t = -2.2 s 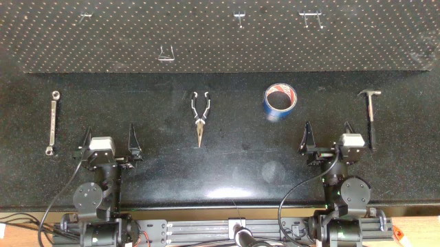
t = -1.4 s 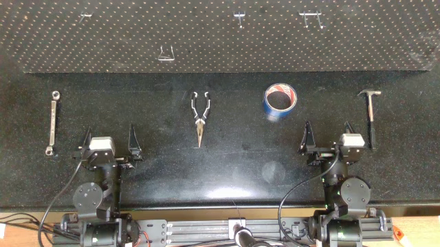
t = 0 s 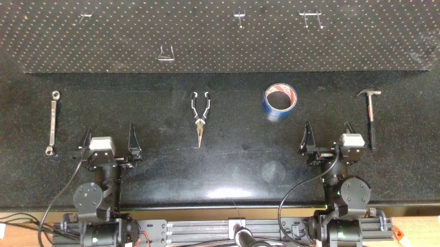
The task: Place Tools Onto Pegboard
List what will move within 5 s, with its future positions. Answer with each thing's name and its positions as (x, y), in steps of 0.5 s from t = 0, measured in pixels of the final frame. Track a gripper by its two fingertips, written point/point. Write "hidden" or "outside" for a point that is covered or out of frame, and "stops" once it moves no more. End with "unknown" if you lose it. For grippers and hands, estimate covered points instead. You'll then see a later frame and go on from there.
silver ring wrench: (53, 123) hidden hidden hidden (53, 123) (53, 123) (53, 123) (53, 123) (52, 123) (50, 123) (48, 107)
robot's left gripper: (91, 128)/(129, 126) (92, 129)/(130, 126) (58, 115)/(105, 112) (11, 161)/(61, 154) (16, 140)/(54, 131) (29, 137)/(62, 130) (28, 142)/(61, 135) (40, 136)/(65, 132) (48, 133)/(55, 132) (49, 132)/(51, 131) (48, 129)/(49, 129)

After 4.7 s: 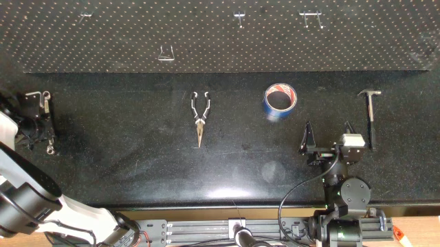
silver ring wrench: (49, 123) (48, 96) (59, 85) (75, 78) (85, 70) (78, 64) (73, 60) (71, 56) (76, 57) (80, 59) (84, 55)
robot's left gripper: (49, 132)/(51, 131) (45, 110)/(46, 110) (67, 81)/(69, 80) (79, 94)/(80, 94) (87, 84)/(88, 84) (78, 77)/(79, 77) (74, 74)/(75, 74) (72, 70)/(74, 70) (79, 72)/(80, 72) (82, 74)/(84, 74) (83, 69)/(84, 69)

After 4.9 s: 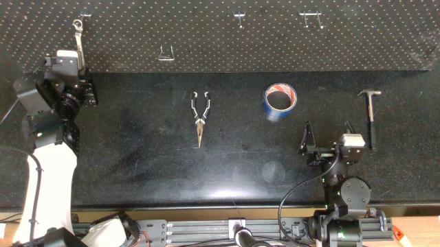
silver ring wrench: (82, 57) (95, 45) (99, 40) stops
robot's left gripper: (83, 70)/(84, 70) (75, 69)/(95, 70) (62, 95)/(103, 96) (54, 107)/(98, 106) (81, 103)/(121, 103) (118, 115)/(157, 111) (154, 128)/(188, 121) (177, 111)/(209, 112) (183, 95)/(215, 98) (185, 105)/(217, 104) (182, 109)/(213, 104)

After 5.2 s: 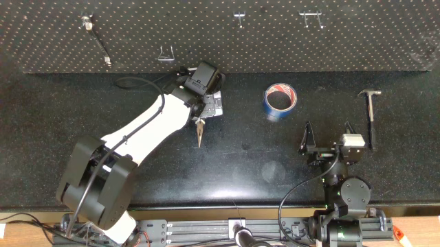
robot's left gripper: (182, 108)/(213, 105) (181, 114)/(212, 112) (185, 111)/(215, 111) (185, 110)/(215, 110) (184, 109)/(215, 110) (187, 108)/(214, 108) (187, 106)/(212, 106) (188, 106)/(210, 105) stops

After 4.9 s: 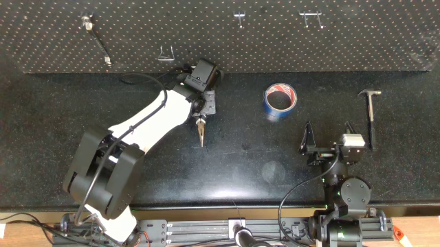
black and white needle-nose pliers: (201, 117) (192, 114) (186, 112) hidden hidden hidden hidden (160, 47) stops
robot's left gripper: (191, 105)/(208, 104) (188, 109)/(205, 108) (149, 66)/(171, 65) (137, 3)/(160, 4) (141, 2)/(164, 3) (149, 9)/(170, 11) (152, 24)/(173, 26) (121, 31)/(164, 35) (76, 102)/(119, 100) (81, 122)/(122, 119) (90, 129)/(127, 125)

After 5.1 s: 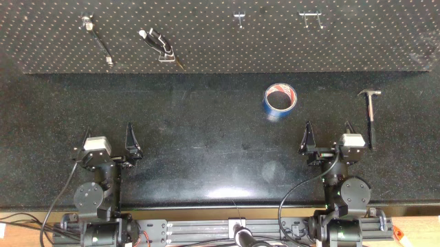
blue tape roll: (280, 101) (280, 101) (280, 101) (280, 101) hidden hidden hidden (248, 47) (248, 44) (247, 40) (246, 35)
robot's right gripper: (311, 124)/(347, 124) (311, 124)/(347, 124) (304, 116)/(336, 118) (263, 100)/(295, 100) (259, 99)/(290, 100) (264, 102)/(283, 103) (272, 102)/(273, 102) (237, 59)/(238, 58) (225, 48)/(226, 47) (224, 41)/(226, 40) (228, 38)/(230, 38)

